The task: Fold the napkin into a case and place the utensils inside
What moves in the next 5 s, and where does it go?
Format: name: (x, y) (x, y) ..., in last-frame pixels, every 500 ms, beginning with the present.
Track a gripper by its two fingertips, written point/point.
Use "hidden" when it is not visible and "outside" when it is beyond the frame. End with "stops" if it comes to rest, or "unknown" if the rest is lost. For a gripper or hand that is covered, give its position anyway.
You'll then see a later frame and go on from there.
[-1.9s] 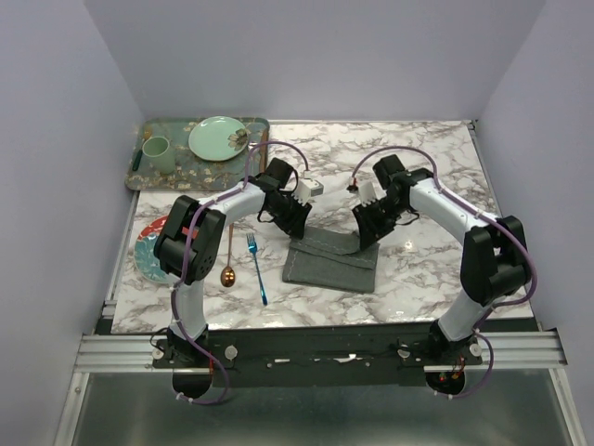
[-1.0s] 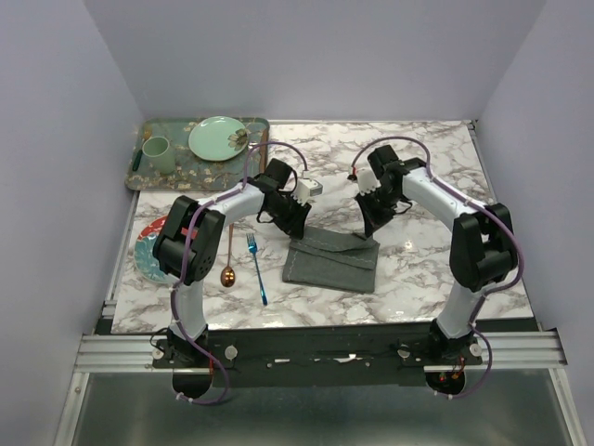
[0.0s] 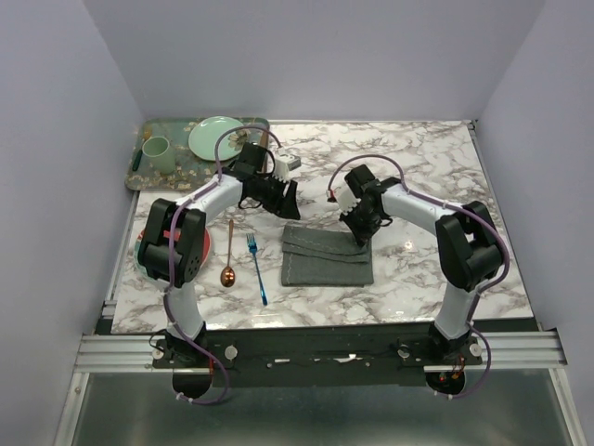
robot's left gripper: (290, 211)/(300, 217) (294, 223)/(297, 240) (307, 239)/(302, 257) (308, 241)/(304, 251) (306, 244)/(302, 254) (306, 248)/(305, 249) (313, 245)/(313, 245) stops
robot's right gripper: (361, 243)/(361, 243) (359, 240)/(360, 239) (353, 241)/(357, 238) (359, 253)/(373, 245) (361, 269)/(373, 266) (365, 277)/(372, 276) (363, 277)/(372, 276) (362, 276)/(372, 276) (367, 250)/(376, 247) (366, 231)/(374, 229) (368, 244)/(383, 243)

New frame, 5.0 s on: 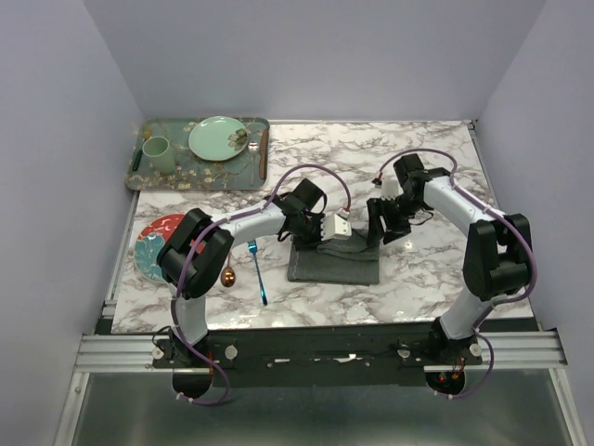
robot's left gripper: (315, 249)/(315, 249) (315, 249)/(315, 249) (315, 249)/(315, 249) (315, 249)/(315, 249) (315, 249)/(315, 249) (316, 249)/(316, 249) (316, 242)/(316, 248) (318, 275)/(318, 275) (316, 276)/(316, 276) (317, 262)/(317, 269) (339, 221)/(341, 227)
robot's right gripper: (368, 244)/(383, 243) (363, 244)/(377, 247) (366, 241)/(380, 246) (369, 243)/(380, 247) (374, 242)/(380, 244) (377, 237)/(377, 237) (376, 235)/(376, 235) (376, 234)/(376, 234) (375, 222)/(375, 222) (376, 239)/(376, 239) (373, 234)/(379, 235)

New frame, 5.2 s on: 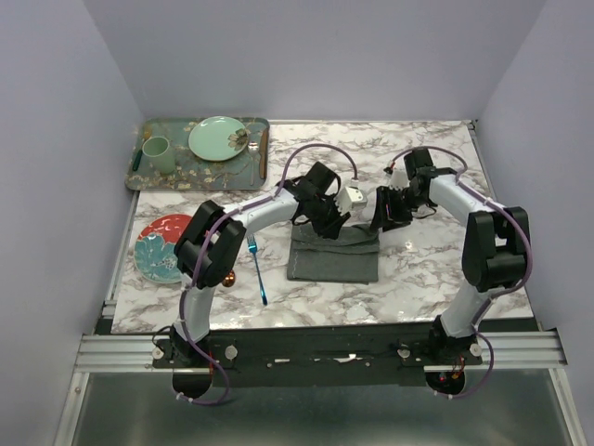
robot's left gripper: (335, 234)/(337, 238) (330, 242)/(331, 245) (330, 243)/(332, 246) (324, 231)/(328, 234) (323, 220)/(326, 220) (322, 217)/(328, 215) (336, 231)/(344, 226) (321, 229)/(326, 225) (358, 223)/(358, 223) (355, 232)/(355, 232) (354, 232)/(354, 232)
robot's right gripper: (371, 229)/(383, 230) (368, 224)/(379, 226) (371, 234)/(371, 234) (371, 244)/(371, 244) (372, 241)/(372, 241) (372, 244)/(372, 244) (373, 244)/(373, 244) (371, 244)/(371, 244) (372, 244)/(372, 244) (367, 238)/(379, 237) (355, 228)/(360, 228)

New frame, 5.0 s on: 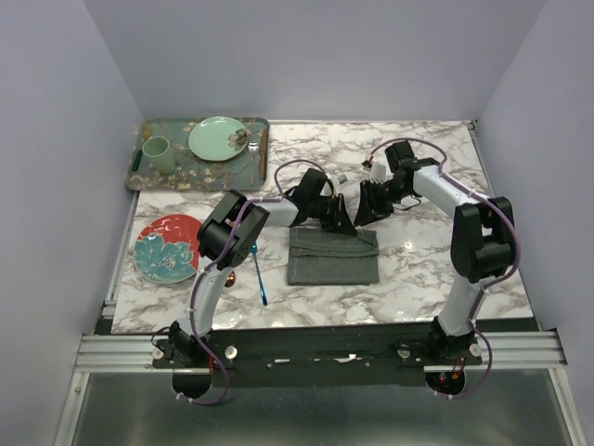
dark grey napkin: (333, 256) (331, 256) (330, 256) (329, 256) (329, 256) (329, 256) (329, 256) (329, 256) (329, 256) (331, 250) (332, 241)
robot's left gripper: (355, 232)/(355, 232) (345, 229)/(348, 228) (314, 240)/(316, 238) (307, 236)/(310, 235) (314, 240)/(317, 239) (313, 238)/(316, 236) (318, 264)/(319, 277) (322, 274)/(320, 288) (323, 279)/(323, 279) (332, 256)/(332, 256) (330, 237)/(330, 237)
robot's right gripper: (356, 224)/(360, 224) (357, 241)/(359, 242) (357, 241)/(359, 242) (354, 238)/(358, 240) (345, 220)/(350, 223) (350, 242)/(355, 246) (356, 235)/(360, 237) (357, 249)/(361, 250) (357, 249)/(361, 250) (358, 250)/(362, 250) (359, 245)/(363, 245)

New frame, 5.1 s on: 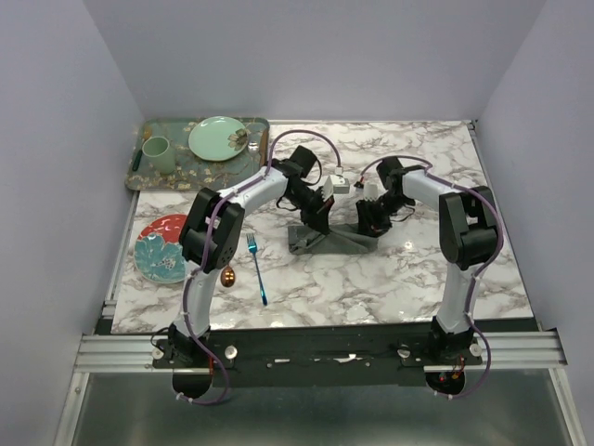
dark grey napkin: (332, 239) (331, 240) (328, 256) (328, 259) (329, 257) (330, 255) (330, 252) (325, 246) stops
robot's left gripper: (329, 233)/(329, 233) (323, 238)/(323, 238) (320, 259)/(320, 259) (325, 249)/(325, 249) (324, 249)/(324, 249) (324, 248)/(324, 248) (318, 239)/(321, 240) (284, 218)/(290, 223) (282, 233)/(289, 244) (293, 238)/(299, 250) (286, 239)/(293, 247)
robot's right gripper: (359, 243)/(362, 243) (357, 223)/(362, 222) (355, 216)/(361, 215) (360, 237)/(369, 225) (343, 245)/(342, 224) (341, 253)/(339, 237) (341, 244)/(341, 244) (335, 232)/(335, 232) (334, 233)/(334, 233) (336, 235)/(336, 235) (337, 237)/(337, 237)

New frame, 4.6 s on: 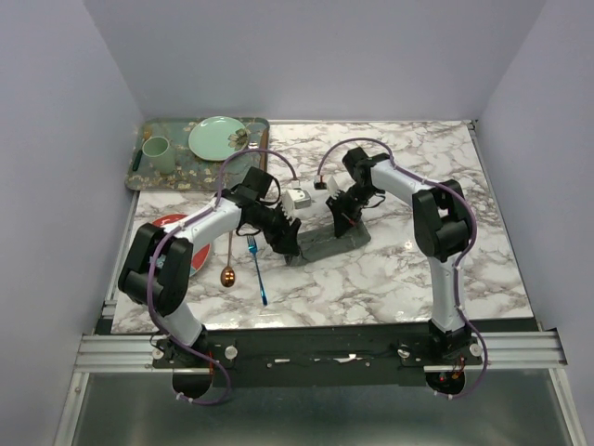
robot's left gripper: (294, 241)/(299, 254) (284, 237)/(291, 244) (276, 220)/(283, 225) (300, 217)/(305, 220) (315, 222)/(320, 223) (317, 233)/(322, 232) (317, 230)/(322, 230) (320, 240)/(325, 237) (319, 239)/(323, 236) (318, 239)/(322, 236) (313, 233)/(318, 230)
robot's right gripper: (336, 236)/(336, 236) (338, 238)/(338, 238) (338, 240)/(338, 240) (337, 233)/(337, 233) (338, 232)/(338, 232) (337, 233)/(337, 233) (342, 251)/(342, 251) (342, 248)/(342, 248) (344, 226)/(347, 226) (342, 254)/(343, 256) (342, 252)/(343, 253)

